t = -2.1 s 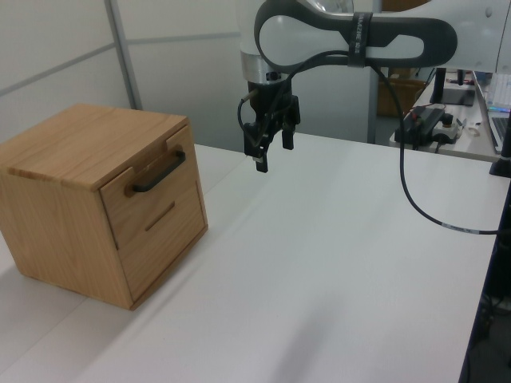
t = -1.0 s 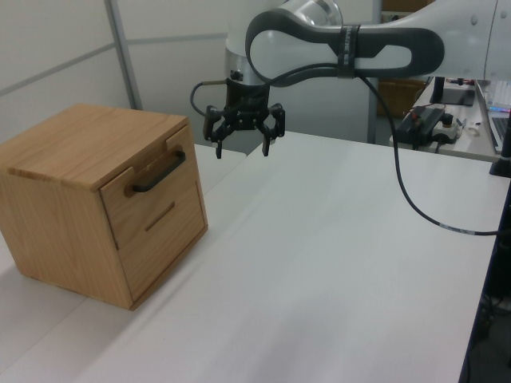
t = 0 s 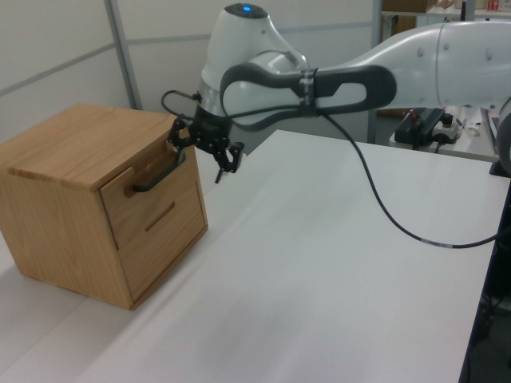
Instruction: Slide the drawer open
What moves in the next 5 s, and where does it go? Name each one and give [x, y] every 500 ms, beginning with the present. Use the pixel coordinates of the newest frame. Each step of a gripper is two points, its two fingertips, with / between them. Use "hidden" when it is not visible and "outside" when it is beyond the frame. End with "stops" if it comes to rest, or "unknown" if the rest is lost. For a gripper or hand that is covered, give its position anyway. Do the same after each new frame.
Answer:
wooden drawer with black handle: [113, 174] [113, 174] [113, 174] [116, 175] [131, 179] [156, 185] [175, 191] [189, 195] [199, 197] stops
gripper: [218, 180]/[181, 162] [196, 174]/[163, 155] [189, 185]/[166, 172] [176, 175]/[169, 172] [194, 179]/[187, 176] [223, 185]/[216, 183] [246, 191]/[239, 188] [266, 195]/[258, 193] [276, 200]/[268, 198] [289, 203]/[265, 197] [293, 187]/[250, 178]

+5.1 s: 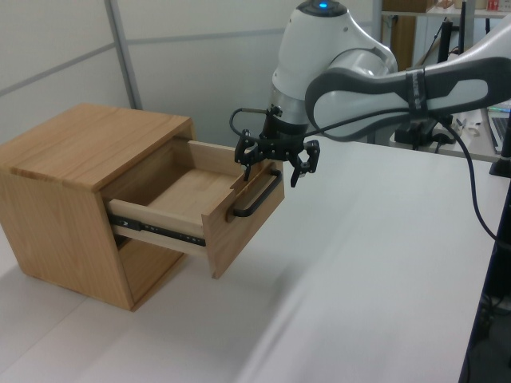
gripper: [291, 183]/[248, 177] [322, 184]/[293, 205] [321, 167]/[303, 191] [319, 168]/[301, 191] [321, 165]/[303, 188] [322, 163]/[304, 186] [322, 163]/[303, 186] [322, 163]/[303, 186] [319, 157]/[300, 180] stops

